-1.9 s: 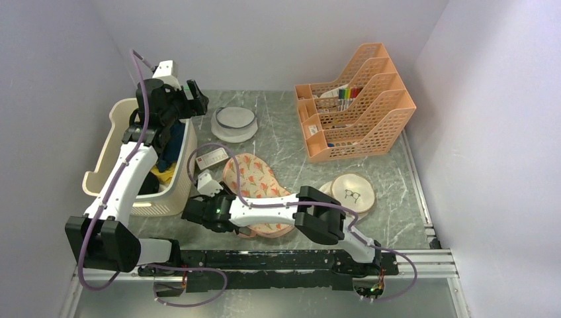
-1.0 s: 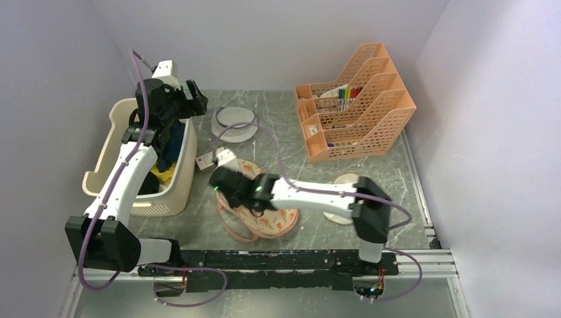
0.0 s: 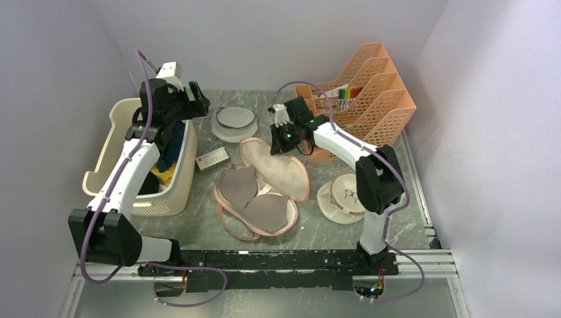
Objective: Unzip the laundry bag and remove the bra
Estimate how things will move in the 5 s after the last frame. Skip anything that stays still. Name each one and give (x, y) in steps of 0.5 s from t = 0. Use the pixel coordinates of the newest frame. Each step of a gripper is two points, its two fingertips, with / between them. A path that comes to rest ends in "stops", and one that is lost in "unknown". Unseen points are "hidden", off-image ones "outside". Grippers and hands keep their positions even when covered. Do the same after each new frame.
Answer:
taupe bra: (253, 201) (253, 201) (253, 201) (253, 201) (253, 201) (253, 201) (253, 201) (254, 200) (255, 197) (241, 155) (198, 100)
robot's left gripper: (187, 104)/(209, 102) (188, 104)/(209, 103) (189, 105)/(210, 103) (225, 117)/(245, 122) (243, 171)/(263, 176) (229, 206)/(242, 201) (233, 212)/(244, 208) (238, 210)/(247, 207) (245, 201)/(245, 201) (243, 152)/(243, 152) (188, 58)/(188, 58)
robot's right gripper: (271, 154)/(271, 154) (283, 147)/(285, 145) (284, 143)/(303, 137) (301, 182)/(322, 177) (304, 180)/(327, 175) stops

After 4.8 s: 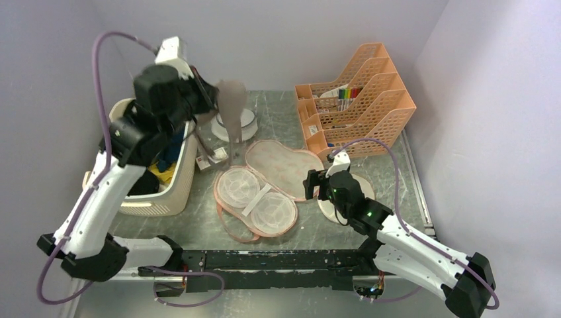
taupe bra: (227, 110) (164, 88) (160, 143) (164, 154) stops
robot's left gripper: (217, 89)/(217, 89) (151, 62)/(151, 62) (145, 123)/(145, 123) (177, 141)/(177, 141) (159, 140)/(185, 135) (185, 127)/(205, 116) (203, 114)/(213, 101) (195, 98)/(214, 94) (201, 99)/(221, 105) (212, 101)/(230, 113) (215, 103)/(233, 115)
robot's right gripper: (304, 181)/(327, 177) (304, 182)/(326, 178) (303, 183)/(326, 178) (303, 184)/(325, 180) (302, 186)/(324, 181) (299, 186)/(321, 181) (296, 184)/(318, 180) (305, 178)/(326, 178) (320, 163)/(333, 166) (318, 164)/(327, 166) (315, 165)/(322, 166)

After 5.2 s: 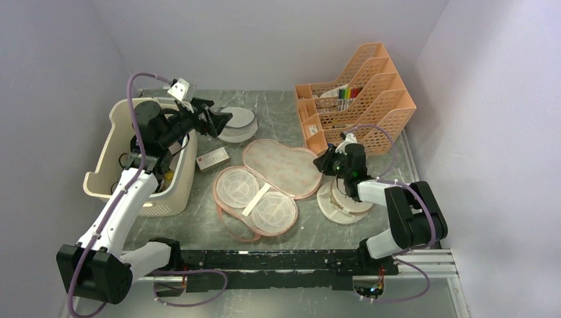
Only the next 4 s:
peach floral mesh laundry bag: (266, 188) (266, 186) (262, 190) (257, 194) (257, 197) (258, 199) stops
robot's left gripper: (215, 103)/(232, 115) (214, 103)/(231, 114) (214, 103)/(231, 114) (214, 103)/(231, 114) (214, 104)/(232, 115) (214, 104)/(232, 115) (216, 105)/(233, 116) (215, 105)/(233, 117) (201, 103)/(222, 111)
robot's right gripper: (314, 161)/(317, 161) (313, 153)/(314, 153) (297, 154)/(298, 153) (275, 184)/(276, 184) (275, 213)/(276, 213) (273, 219)/(274, 219) (269, 217)/(277, 211) (265, 196)/(278, 186) (321, 150)/(343, 148)

